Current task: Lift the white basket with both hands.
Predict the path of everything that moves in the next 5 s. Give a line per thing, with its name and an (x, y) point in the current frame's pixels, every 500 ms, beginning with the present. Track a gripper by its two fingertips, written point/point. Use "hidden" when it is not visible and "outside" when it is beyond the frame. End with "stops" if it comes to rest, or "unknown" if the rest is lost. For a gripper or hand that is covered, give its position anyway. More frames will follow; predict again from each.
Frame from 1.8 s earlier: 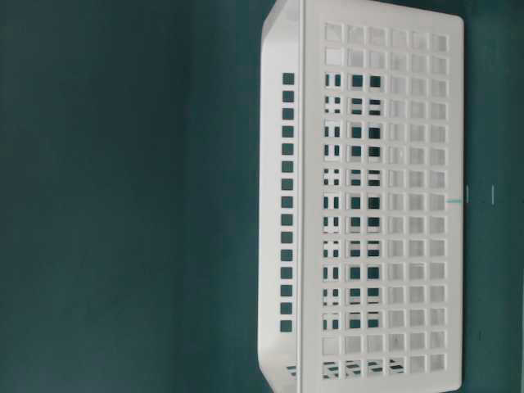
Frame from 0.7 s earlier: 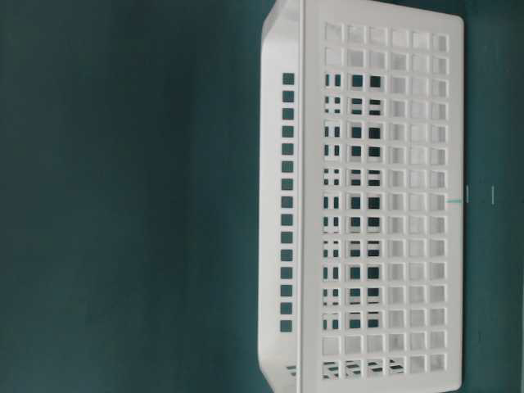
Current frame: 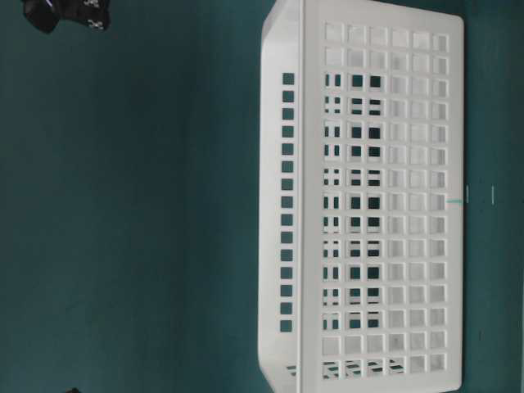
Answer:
white perforated plastic basket: (361, 198) (361, 198) (361, 198) (361, 198) (361, 198) (361, 198) (361, 198) (350, 201) (342, 202) (350, 201) (379, 200)
left black gripper: outside (213, 391)/(210, 388) (239, 361)/(235, 357) (303, 336)/(299, 331) (334, 326)/(328, 322) (348, 337)/(340, 334) (358, 359)/(349, 351) (349, 366)/(340, 358) (341, 370)/(332, 360) (350, 383)/(339, 369) (378, 391)/(361, 388)
right black gripper: outside outside (248, 30)/(245, 33) (323, 52)/(319, 55) (350, 61)/(344, 65) (354, 64)/(347, 70) (363, 43)/(352, 51) (353, 40)/(342, 49) (346, 42)/(335, 51) (353, 27)/(342, 39) (381, 5)/(365, 10)

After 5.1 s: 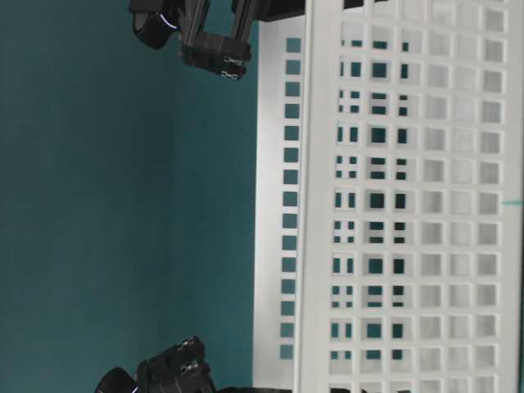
white perforated plastic basket: (386, 200) (422, 201) (438, 205) (444, 203) (443, 197) stops
left black gripper: (385, 391)/(367, 391) outside outside outside (424, 391)/(411, 391) (410, 391)/(399, 389) (387, 387)/(378, 382) (288, 391)/(283, 391) outside outside outside
right black gripper: (388, 0)/(371, 2) (416, 0)/(395, 0) (433, 0)/(411, 0) (441, 4)/(421, 7) (443, 12)/(428, 18) (439, 17)/(427, 23) (431, 21)/(420, 26) (362, 0)/(354, 0) outside outside outside

